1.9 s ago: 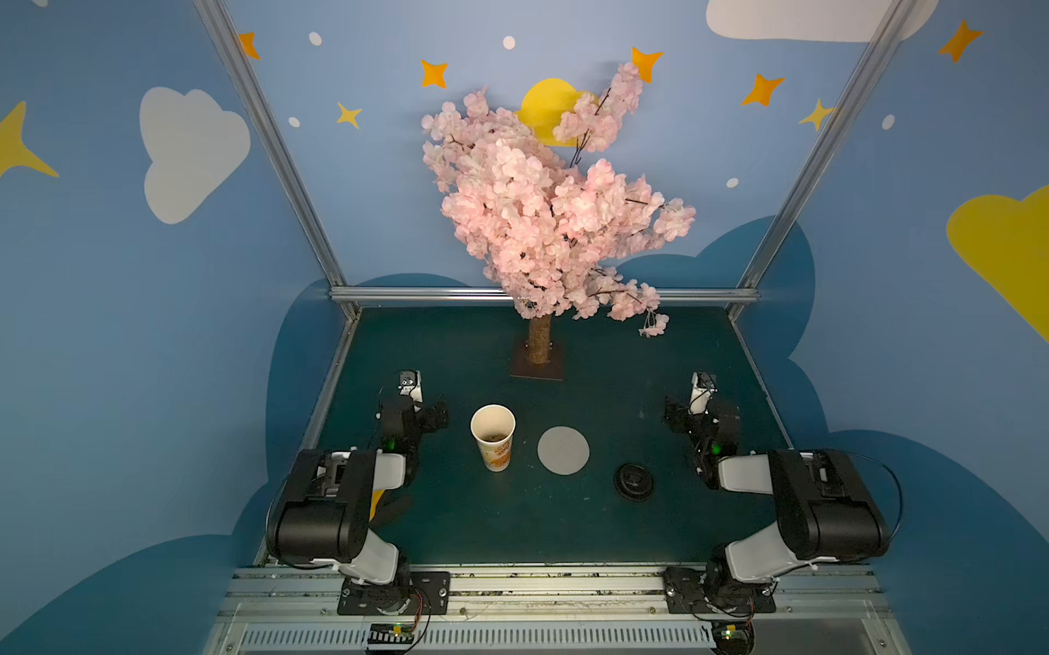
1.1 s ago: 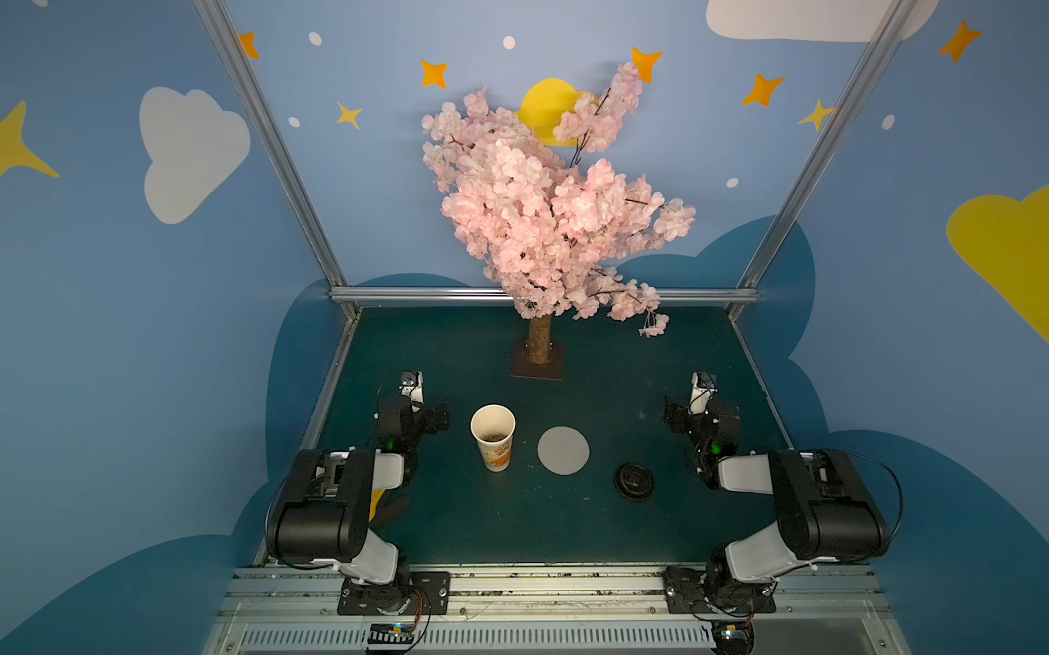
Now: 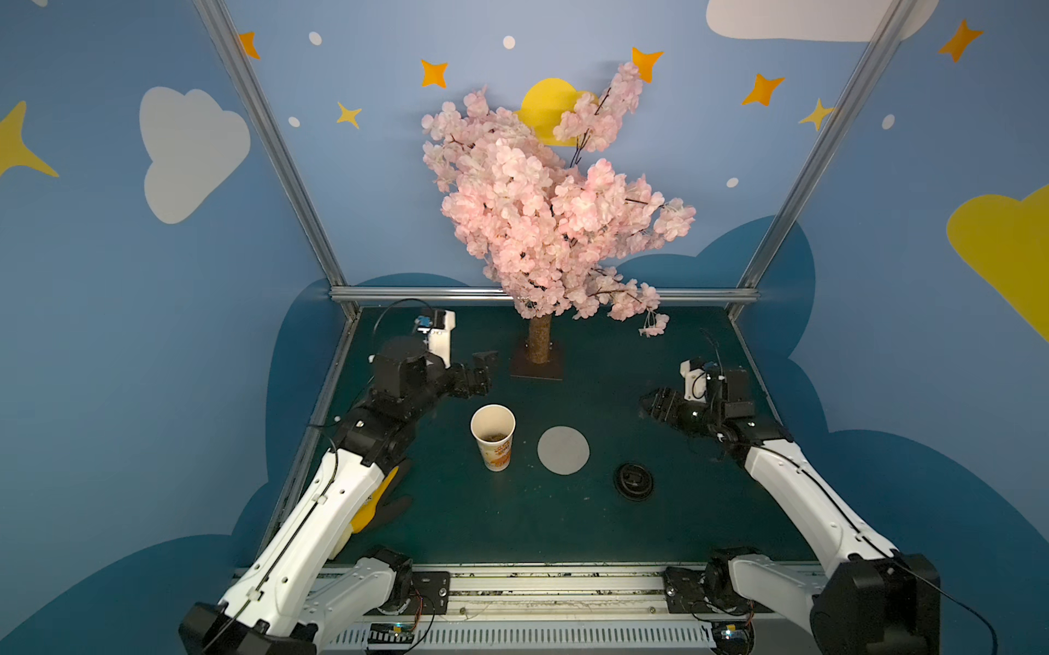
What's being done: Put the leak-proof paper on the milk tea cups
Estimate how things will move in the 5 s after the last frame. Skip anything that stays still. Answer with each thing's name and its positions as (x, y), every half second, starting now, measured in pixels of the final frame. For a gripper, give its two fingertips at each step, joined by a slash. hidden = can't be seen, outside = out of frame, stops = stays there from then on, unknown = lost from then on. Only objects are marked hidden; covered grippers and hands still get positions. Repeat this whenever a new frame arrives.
round white leak-proof paper: (564, 450) (564, 450) (564, 450) (564, 450) (562, 450) (568, 448) (574, 445) (580, 442) (586, 404) (518, 404) (489, 414)
left gripper: (461, 357)/(497, 350) (561, 385)/(582, 375) (552, 404)/(574, 400) (544, 424)/(566, 424) (539, 431)/(557, 434) (542, 425)/(563, 428) (545, 420)/(568, 423) (547, 414)/(574, 418) (474, 358)/(492, 368) (431, 371)/(451, 379) (433, 392)/(456, 400)
right gripper: (639, 411)/(654, 390) (621, 432)/(638, 416) (603, 445)/(618, 430) (585, 457)/(598, 444) (572, 452)/(577, 447) (578, 448)/(582, 443) (584, 443)/(587, 439) (590, 439)/(592, 436) (585, 402)/(585, 399) (526, 398)/(526, 395) (501, 405)/(501, 402)

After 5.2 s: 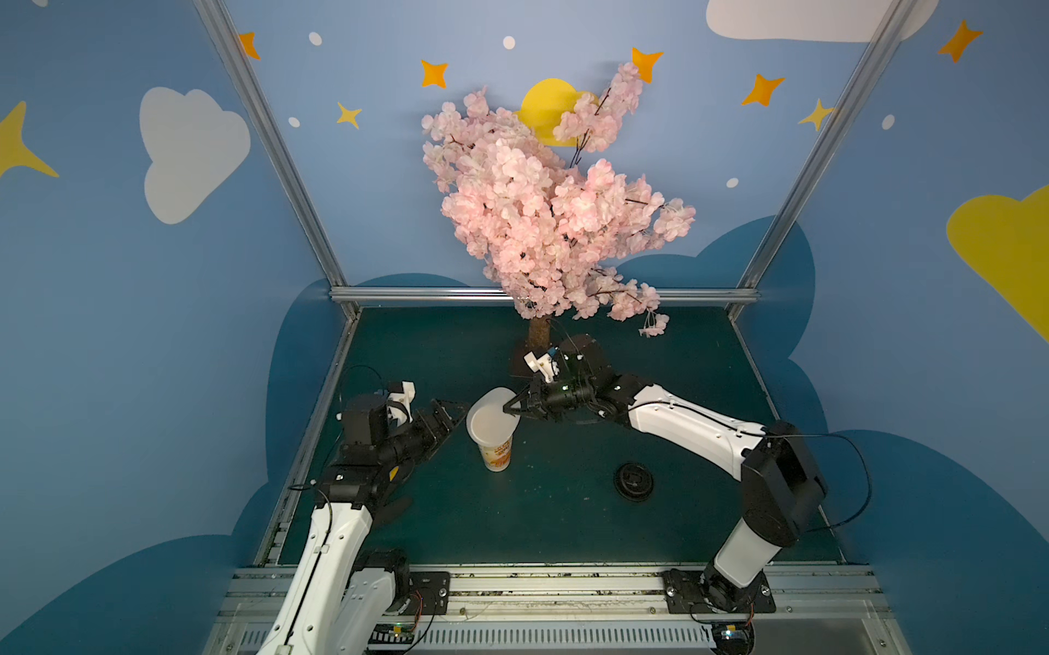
black plastic cup lid: (634, 480) (634, 480) (634, 480) (634, 480) (634, 480) (634, 480) (634, 480) (634, 480) (633, 480) (610, 448) (581, 409)
left gripper: (444, 398)/(467, 406) (462, 405)/(475, 410) (473, 409)/(476, 411) (475, 410)/(478, 412) (471, 408)/(478, 413) (444, 402)/(459, 408) (422, 406)/(441, 411) (418, 412)/(438, 416) (419, 412)/(439, 417) (426, 415)/(448, 421) (434, 419)/(460, 425)
right gripper: (503, 409)/(503, 406) (506, 412)/(506, 409) (510, 415)/(510, 412) (511, 412)/(511, 408) (515, 414)/(517, 405) (564, 433)/(569, 415) (609, 469)/(616, 447) (619, 486)/(626, 464) (621, 488)/(626, 465) (600, 458)/(603, 434) (574, 422)/(573, 396)

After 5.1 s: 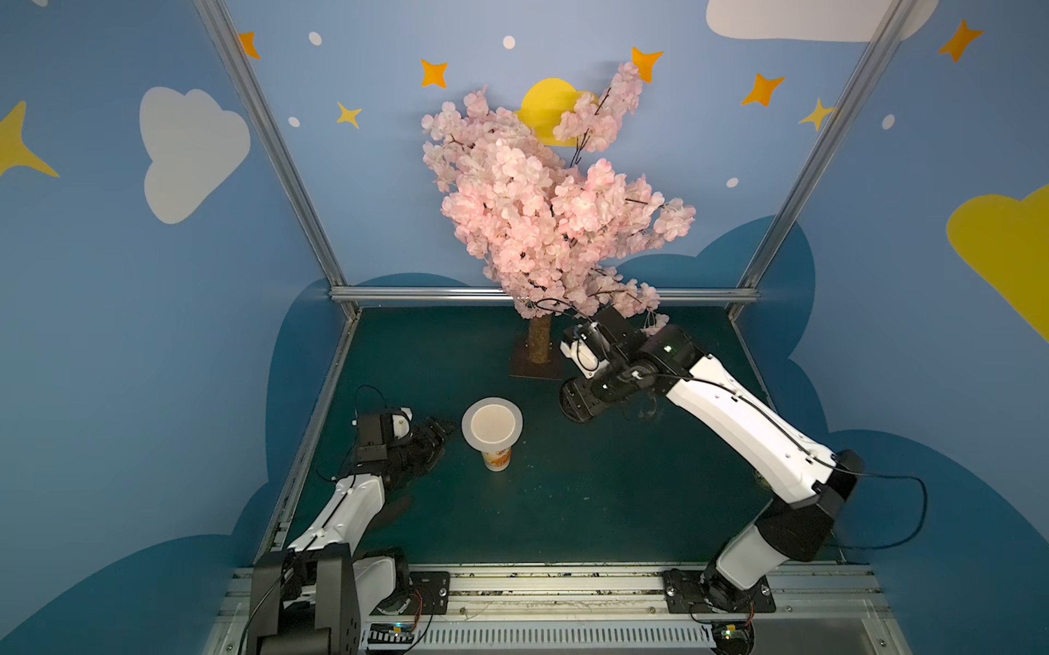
paper milk tea cup: (493, 437) (497, 439) (501, 440) (505, 442) (523, 450) stops
round white leak-proof paper: (493, 424) (497, 426) (500, 428) (503, 431) (523, 439) stops
black plastic cup lid: (575, 401) (556, 407) (537, 412) (518, 418) (531, 427) (531, 435) stops
left gripper: (436, 419)/(462, 426) (451, 424)/(474, 436) (465, 429)/(485, 445) (480, 434)/(497, 455) (500, 442)/(513, 463) (503, 444)/(516, 465) (503, 444)/(516, 465) (503, 444)/(516, 465) (503, 444)/(516, 465) (499, 439)/(511, 461) (486, 428)/(498, 445)
right gripper: (569, 414)/(567, 388) (551, 420)/(547, 395) (533, 425)/(527, 401) (515, 431)/(506, 408) (528, 440)/(520, 418) (528, 448)/(520, 425) stops

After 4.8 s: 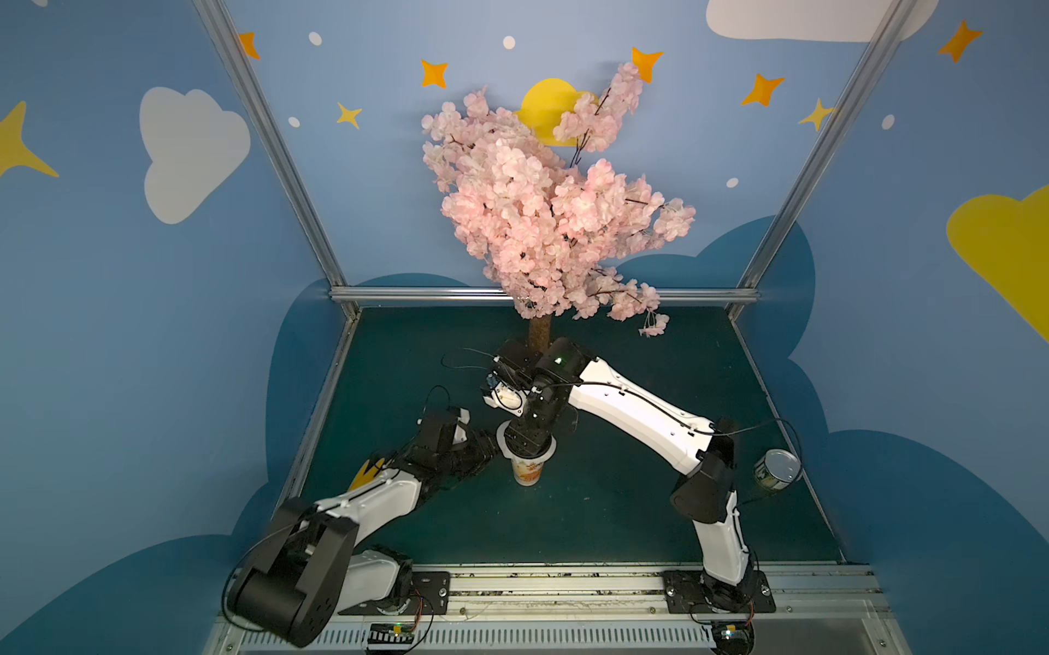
left gripper: (493, 432)/(503, 455) (475, 421)/(490, 431) (493, 426)/(505, 436) (500, 426)/(508, 434) stops
right gripper: (526, 452)/(520, 429) (524, 452)/(518, 429) (524, 452)/(518, 429) (526, 450)/(520, 427) (527, 450)/(521, 427) (527, 451)/(521, 428) (527, 452)/(520, 429) (526, 452)/(520, 429) (526, 452)/(520, 429) (530, 453)/(526, 431) (541, 454)/(541, 436)

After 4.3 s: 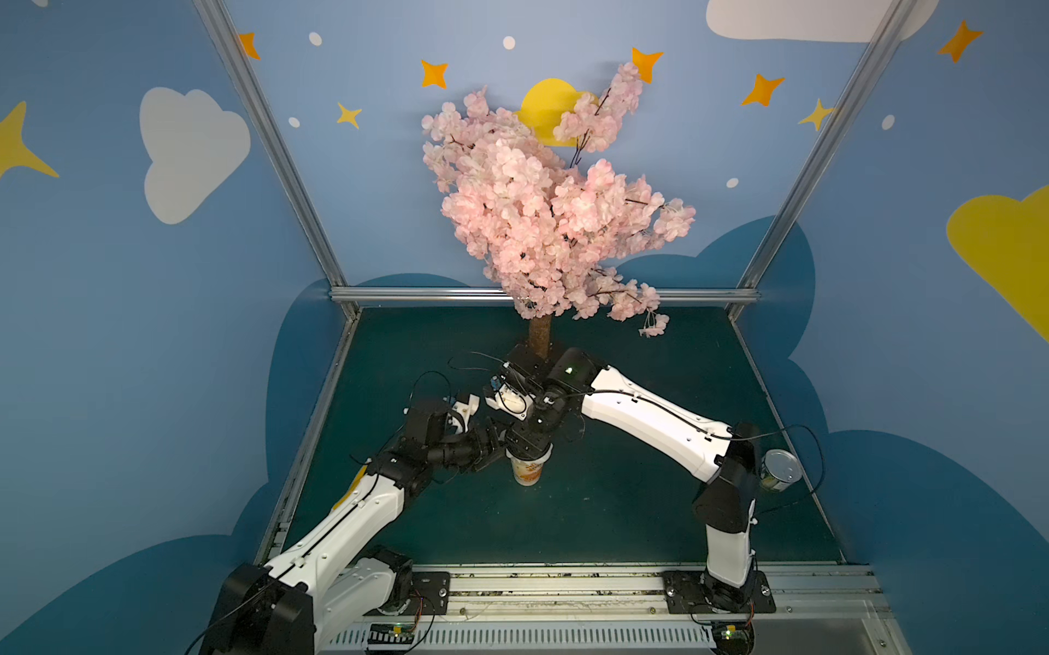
right gripper: (526, 452)/(520, 429) (537, 454)/(535, 434) (547, 455)/(550, 440) (555, 456)/(561, 443) (549, 450)/(553, 439) (545, 446)/(549, 437) (542, 446)/(545, 440) (531, 455)/(534, 448) (530, 453)/(533, 447) (539, 441)/(542, 436) (551, 419)/(555, 413)

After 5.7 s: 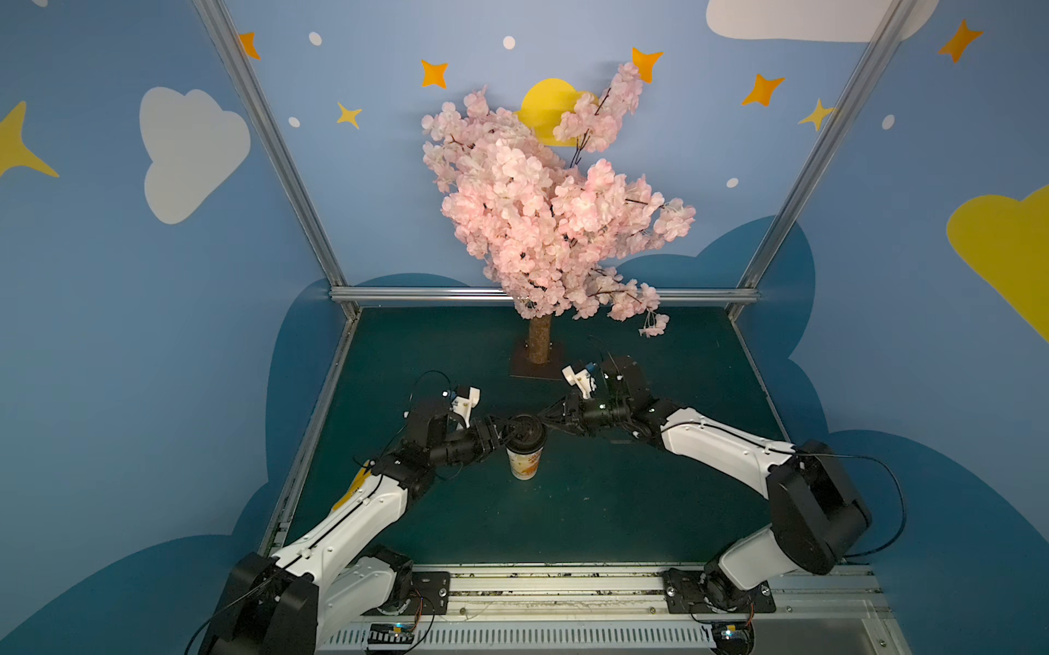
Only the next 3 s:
left gripper: (508, 426)/(513, 432) (508, 426)/(513, 432) (506, 420)/(513, 430) (500, 409)/(513, 422) (447, 403)/(473, 408) (396, 408)/(435, 407) (398, 401)/(438, 401)
right gripper: (536, 418)/(538, 413) (528, 414)/(529, 409) (534, 396)/(538, 388) (543, 388)/(547, 375) (620, 396)/(640, 389) (669, 405)/(706, 405) (667, 395)/(706, 395)

